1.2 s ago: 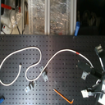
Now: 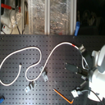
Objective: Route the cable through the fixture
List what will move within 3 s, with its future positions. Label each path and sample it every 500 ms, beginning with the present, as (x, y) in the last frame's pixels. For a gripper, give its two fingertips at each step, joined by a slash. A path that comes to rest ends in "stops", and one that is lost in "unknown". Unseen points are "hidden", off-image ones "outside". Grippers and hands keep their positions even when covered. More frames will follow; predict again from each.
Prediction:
white cable with red band: (37, 62) (36, 61) (36, 60) (36, 60) (36, 60) (35, 60) (35, 60)
robot's right gripper: (85, 71)/(86, 69) (80, 67)/(81, 66) (80, 70)/(80, 69) (80, 68)/(80, 67) (78, 66)/(78, 65) (73, 68)/(73, 67) (72, 70)/(73, 69)

